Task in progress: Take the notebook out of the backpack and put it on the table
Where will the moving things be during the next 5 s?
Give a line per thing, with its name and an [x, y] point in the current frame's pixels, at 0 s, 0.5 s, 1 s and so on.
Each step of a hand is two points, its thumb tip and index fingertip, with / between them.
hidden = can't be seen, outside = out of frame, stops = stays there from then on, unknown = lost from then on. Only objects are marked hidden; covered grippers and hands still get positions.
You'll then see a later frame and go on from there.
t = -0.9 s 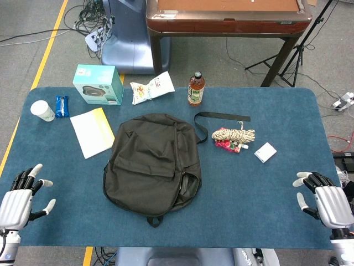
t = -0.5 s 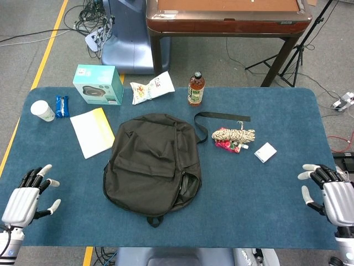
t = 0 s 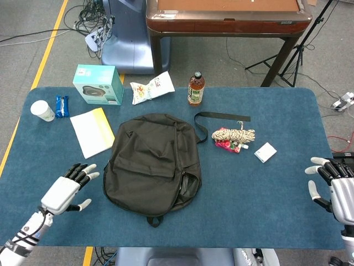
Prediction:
left robot hand: [90, 200]/[99, 174] [114, 202]/[129, 176] [126, 199]/[143, 176] [137, 187]/[143, 174] [144, 173]/[147, 162] [145, 155]/[147, 144] [143, 148]/[143, 137] [136, 144]/[136, 134] [139, 146]/[138, 136] [140, 144]/[139, 134] [138, 142]/[136, 132]
right robot hand: [310, 181]/[305, 171] [316, 185]/[311, 175] [321, 187]/[316, 178] [320, 188]/[315, 179] [306, 190]/[301, 181] [251, 198]/[243, 191] [200, 202]/[192, 197] [184, 195]/[179, 189] [189, 193]/[184, 184] [188, 193]/[182, 177] [179, 195]/[172, 175]

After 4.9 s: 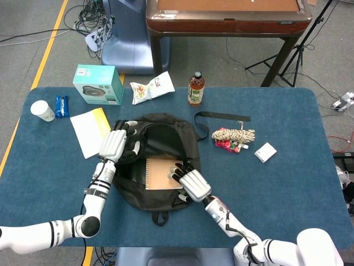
brown spiral notebook: [165, 172] [164, 171] [164, 170] [164, 168] [164, 167] [167, 169] [191, 157] [205, 150] [199, 153] [198, 147] [204, 135]
left robot hand: [138, 142]/[136, 132] [136, 141]/[134, 131] [134, 140]/[131, 131] [132, 139]/[129, 130] [127, 138]/[125, 127] [126, 142]/[124, 128] [132, 153]/[132, 131] [133, 161]/[134, 132] [127, 162]/[125, 130] [121, 161]/[119, 129] [114, 159]/[110, 128]
right robot hand: [180, 196]/[172, 176] [178, 191]/[171, 172] [177, 186]/[170, 170] [175, 180]/[170, 171] [174, 176]/[171, 169] [183, 172]/[179, 165] [209, 160]/[205, 152] [222, 151]/[218, 144] [213, 151]/[210, 143] [207, 143]/[204, 128] [210, 134]/[206, 107]

